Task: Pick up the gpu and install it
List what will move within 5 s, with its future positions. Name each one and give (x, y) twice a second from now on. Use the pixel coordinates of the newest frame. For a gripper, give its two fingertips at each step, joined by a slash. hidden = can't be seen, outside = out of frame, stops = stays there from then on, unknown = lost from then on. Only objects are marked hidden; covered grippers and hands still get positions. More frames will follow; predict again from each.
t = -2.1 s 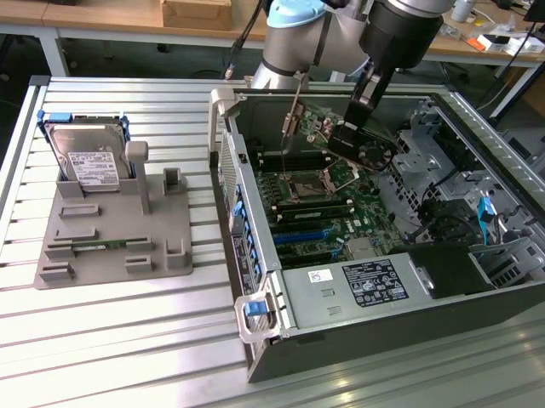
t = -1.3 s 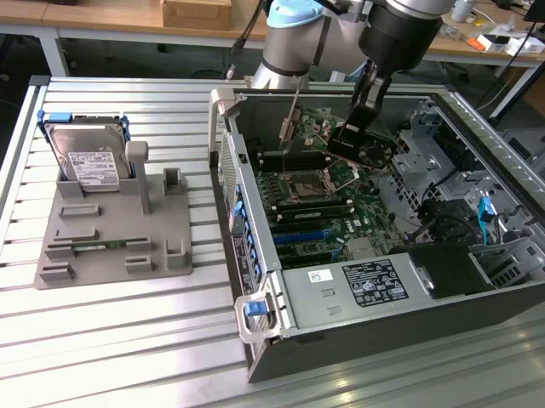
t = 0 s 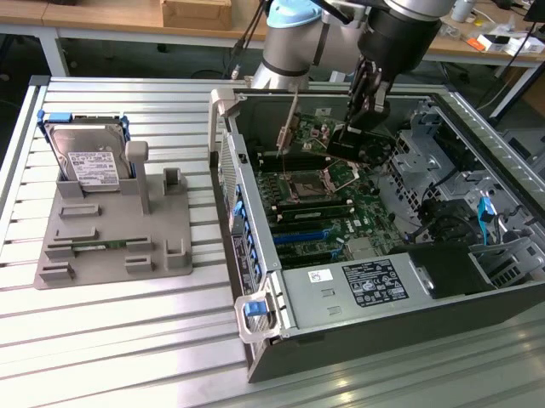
graphics card: (339, 137) (342, 138) (345, 139) (347, 140) (349, 140) (350, 141) stops
gripper: (346, 133)/(347, 141) (346, 133)/(347, 141) (352, 134)/(353, 142) (354, 135)/(356, 142) (355, 135)/(358, 143) (357, 135)/(360, 143) stops

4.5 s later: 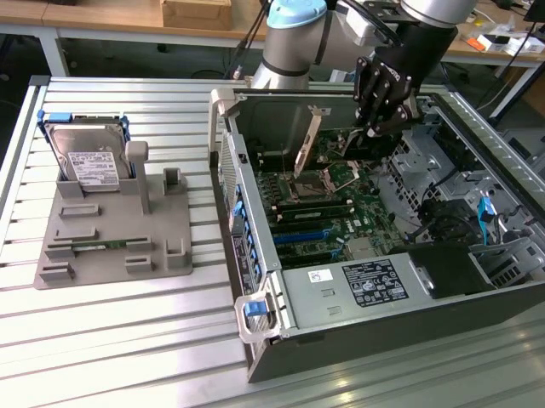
graphics card: (353, 144) (353, 144) (352, 145) (351, 148) (350, 150) (349, 152) (348, 154) (347, 155) (346, 157) (346, 159) (344, 161)
gripper: (357, 136)/(363, 144) (357, 137)/(362, 145) (356, 139)/(361, 147) (355, 141)/(360, 149) (354, 143)/(359, 151) (353, 146)/(358, 153) (353, 147)/(358, 155) (352, 149)/(357, 157) (351, 151)/(356, 159) stops

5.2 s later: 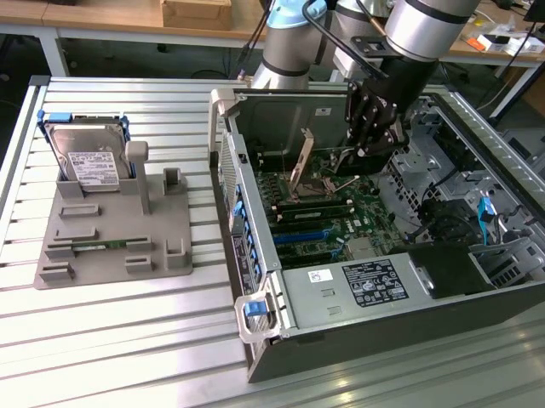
graphics card: (344, 161) (343, 163) (343, 164) (342, 166) (341, 168) (341, 169) (341, 170) (342, 172) (343, 175) (345, 179) (345, 181)
gripper: (349, 155)/(354, 163) (348, 157)/(353, 165) (348, 158)/(352, 166) (347, 160)/(352, 167) (346, 161)/(351, 169) (346, 163)/(350, 171) (346, 164)/(350, 171) (347, 166)/(351, 174) (348, 169)/(353, 177) (350, 173)/(355, 181) (352, 176)/(357, 184)

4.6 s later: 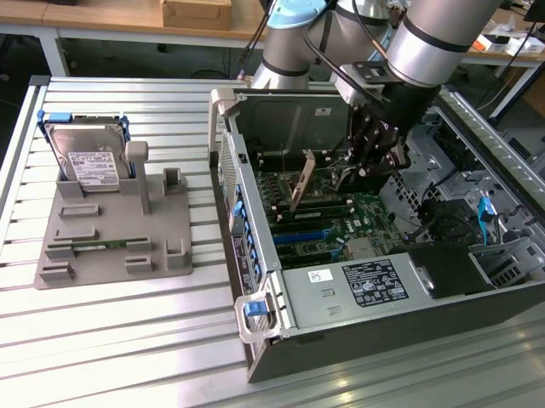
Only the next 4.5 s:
graphics card: (346, 180) (345, 181) (345, 182) (344, 184) (344, 185) (341, 185) (339, 186) (334, 189) (328, 192) (323, 195)
gripper: (351, 173)/(355, 182) (352, 176)/(357, 184) (352, 177)/(356, 185) (351, 177)/(355, 186) (350, 178)/(354, 186) (348, 178)/(353, 187) (345, 179)/(350, 188) (340, 184)/(344, 192) (334, 187)/(339, 196) (331, 190)/(335, 199)

